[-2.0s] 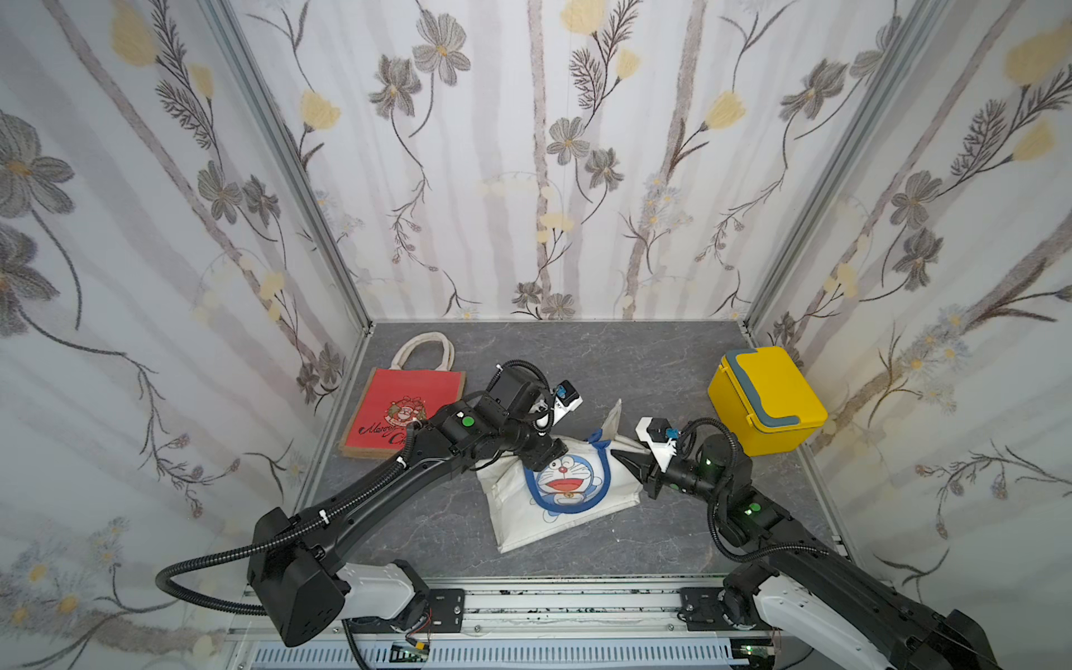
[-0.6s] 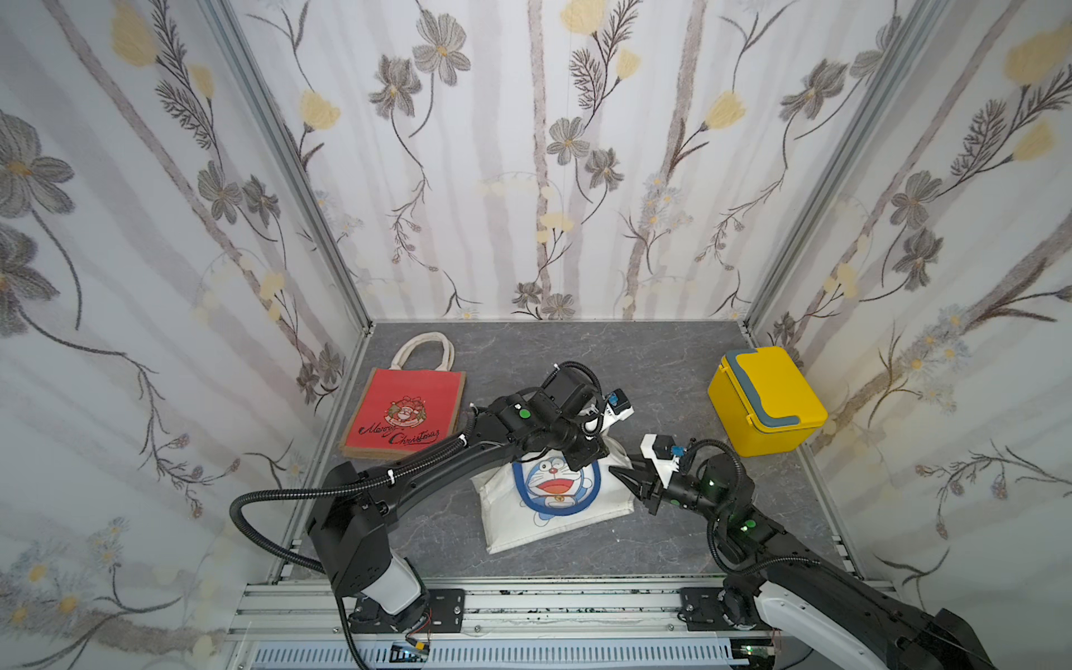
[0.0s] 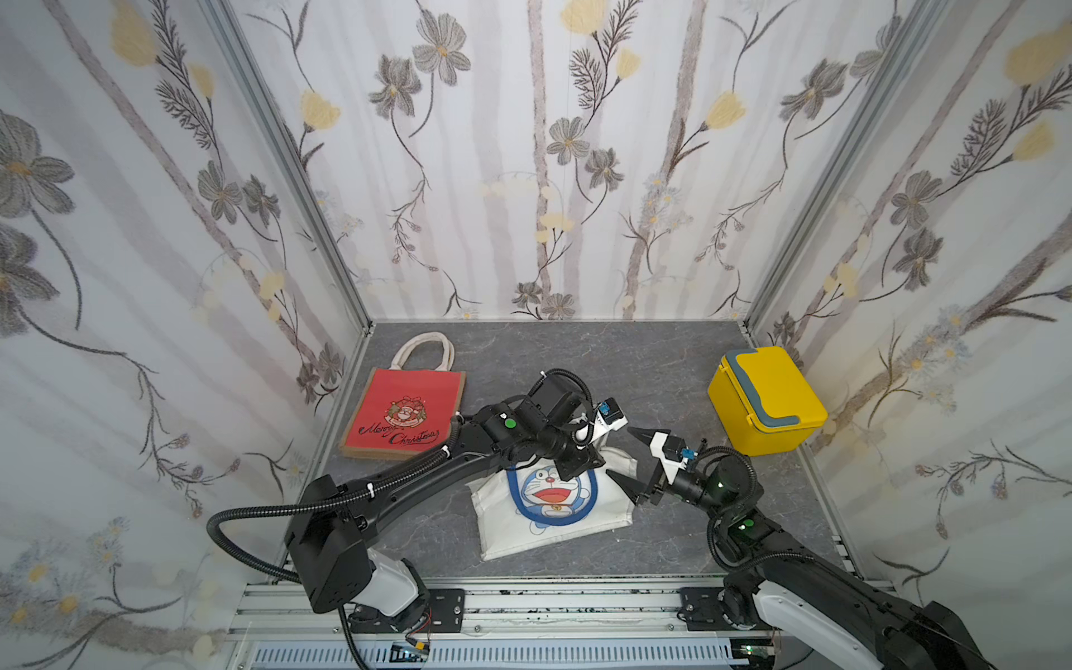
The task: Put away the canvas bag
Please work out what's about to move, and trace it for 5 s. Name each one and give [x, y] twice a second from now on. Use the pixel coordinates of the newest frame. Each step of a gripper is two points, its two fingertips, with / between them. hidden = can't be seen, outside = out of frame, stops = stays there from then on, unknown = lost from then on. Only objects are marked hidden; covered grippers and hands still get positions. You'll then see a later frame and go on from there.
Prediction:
robot's right gripper: [607, 470]/[627, 431] [634, 462]/[651, 427] [609, 472]/[627, 447] [603, 475]/[625, 453] [629, 474]/[647, 437] [601, 468]/[615, 426] [604, 465]/[612, 442] [601, 456]/[603, 450] [597, 488]/[607, 459] [597, 476]/[598, 472] [602, 479]/[609, 466]

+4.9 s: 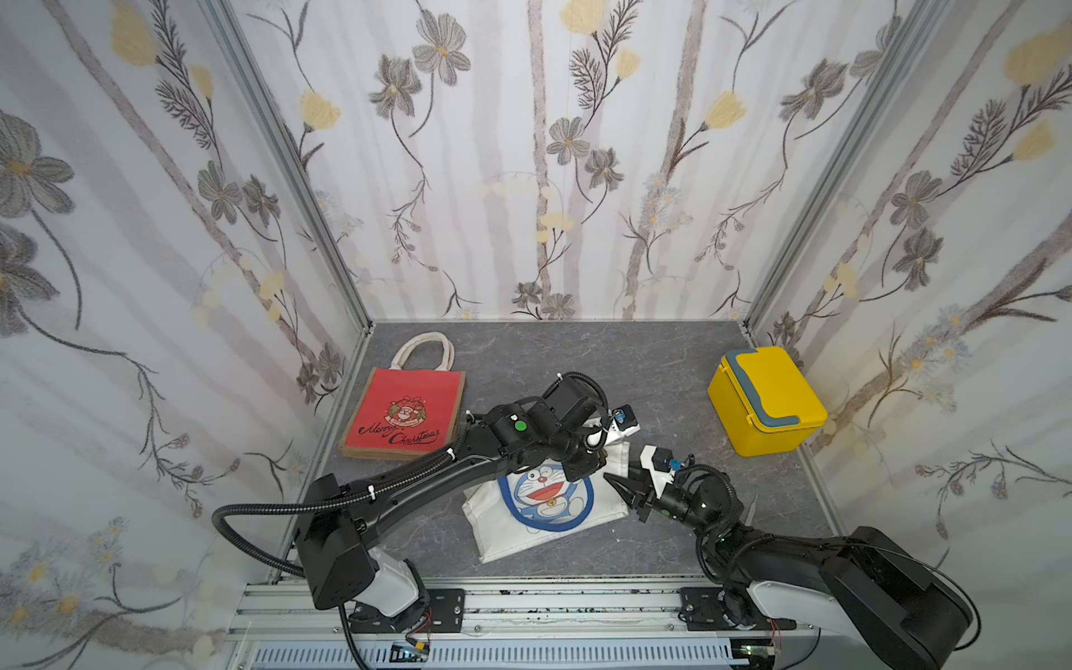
white Doraemon canvas bag: [544, 492] [535, 489] [529, 487] [529, 485] [533, 483] [535, 482] [531, 481] [528, 479] [530, 481] [525, 472] [526, 471]
robot's left gripper: [603, 453]/[605, 458] [590, 444]/[591, 448] [583, 449]/[584, 453] [589, 437]/[591, 441] [591, 438]/[592, 442] [582, 430]/[583, 434] stops
robot's right gripper: [604, 476]/[610, 464] [587, 491]/[593, 478] [600, 480]/[620, 454] [603, 501]/[618, 486] [606, 495]/[613, 483] [601, 500]/[603, 495] [614, 485]/[624, 468] [603, 480]/[625, 442] [581, 480]/[594, 442] [593, 487]/[597, 474] [596, 496]/[599, 485]

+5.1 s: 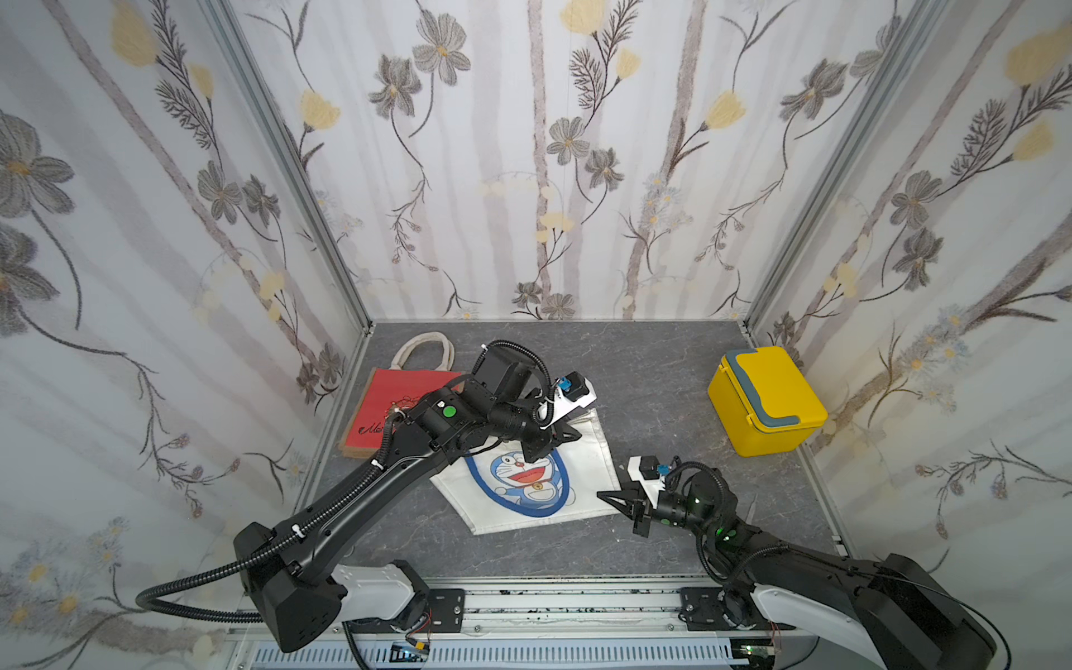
white Doraemon canvas bag: [526, 471] [529, 469] [547, 446] [570, 423] [576, 427] [581, 428] [587, 420] [581, 367] [575, 421] [574, 440] [574, 441]
robot's left gripper: [578, 432]/[579, 436] [580, 426]/[583, 432] [531, 334]/[576, 358] [493, 395]/[529, 393] [504, 433]/[523, 429] [512, 450]/[531, 445] [536, 444]/[538, 444] [535, 370]/[536, 369] [515, 456]/[516, 456] [494, 471]/[514, 458] [499, 434]/[516, 426]
robot's right gripper: [598, 493]/[599, 493] [600, 493]/[601, 491] [608, 473]/[609, 472] [622, 464]/[623, 463] [624, 465]/[626, 465] [624, 467]/[626, 466] [628, 458]/[629, 458] [618, 387]/[620, 387] [627, 470]/[630, 471] [632, 473]/[651, 476] [619, 449]/[659, 443]

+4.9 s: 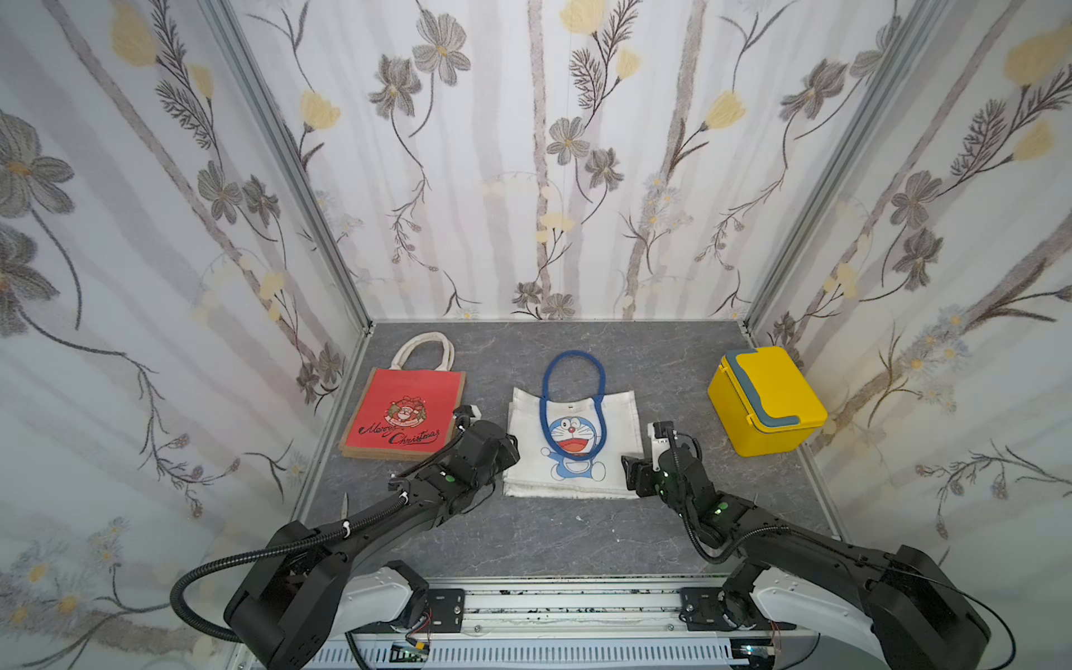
white Doraemon canvas bag: [574, 441] [574, 441] [574, 446] [577, 453] [573, 454] [567, 454] [561, 454] [557, 457] stops
robot's left gripper: [499, 448]/[515, 439] [536, 421]/[540, 418] [539, 455]/[540, 454] [529, 462]/[530, 462] [543, 433]/[544, 433] [532, 449]/[532, 449] [516, 439]/[517, 439] [512, 458]/[513, 458] stops
robot's right gripper: [623, 458]/[654, 454] [604, 427]/[634, 418] [614, 447]/[630, 443] [619, 458]/[641, 455] [616, 483]/[635, 477] [610, 482]/[628, 477] [608, 486]/[624, 481] [609, 485]/[622, 482] [607, 484]/[620, 479] [607, 489]/[615, 486] [601, 458]/[616, 451]

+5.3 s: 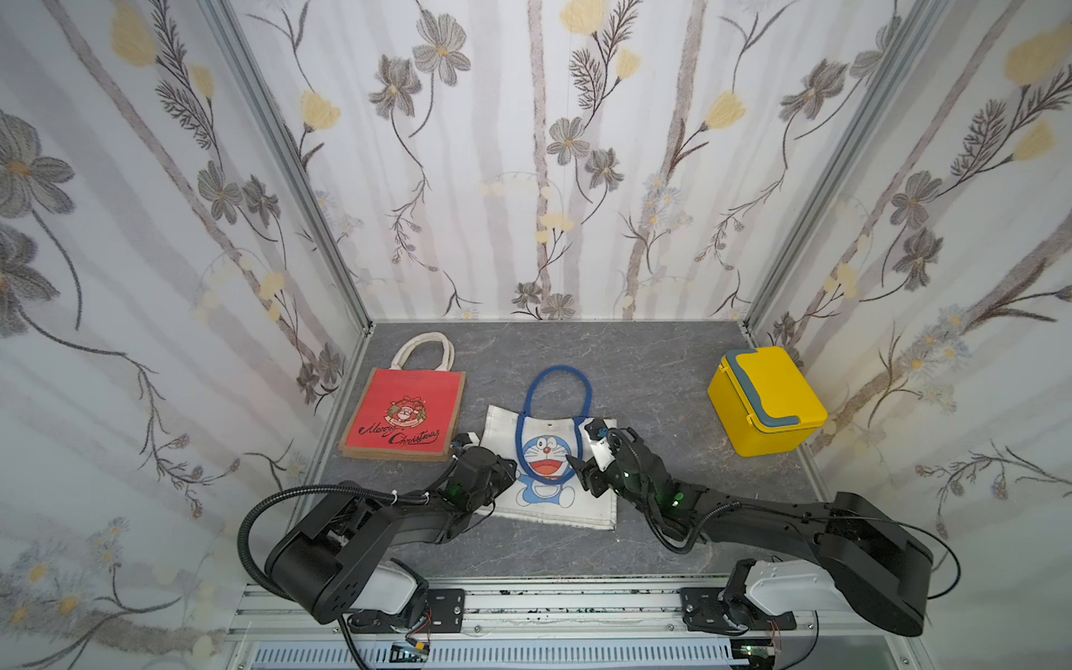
robot's left gripper: [509, 466]/[514, 462] [501, 475]/[503, 473] [506, 471]/[507, 470] [508, 472]/[508, 471] [507, 473]/[508, 472] [503, 477]/[504, 476] [502, 478]/[502, 478] [501, 479]/[502, 479] [501, 480]/[503, 478] [484, 472]/[509, 452] [459, 482]/[482, 467]
robot's right gripper: [567, 456]/[588, 439] [539, 489]/[553, 474] [553, 492]/[559, 486] [552, 488]/[555, 485] [567, 452]/[570, 450] [587, 405]/[589, 403] [569, 382]/[572, 380] [567, 382]/[575, 378] [555, 372]/[575, 364] [583, 392]/[623, 383] [606, 462]/[643, 449]

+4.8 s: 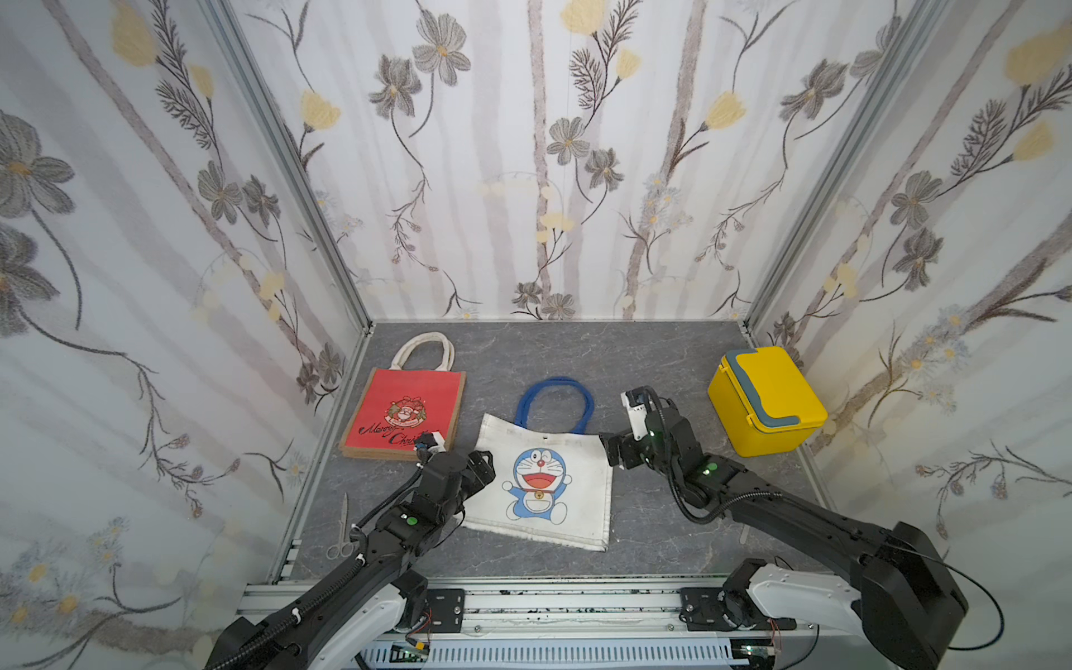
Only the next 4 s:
white Doraemon canvas bag: [539, 476] [544, 476] [556, 469] [559, 437] [554, 417] stops
robot's left gripper: [462, 473]/[489, 455] [470, 490]/[479, 484] [484, 481]/[485, 481] [492, 455]/[493, 454] [489, 439]/[501, 431] [452, 425]/[486, 402] [392, 425]/[435, 409] [394, 420]/[437, 409] [398, 409]/[440, 401]
robot's right gripper: [601, 434]/[638, 420] [599, 495]/[618, 488] [613, 477]/[615, 477] [612, 441]/[612, 441] [601, 419]/[611, 418] [618, 398]/[660, 396] [668, 432]/[713, 427] [689, 413]/[734, 416] [699, 403]/[742, 410]

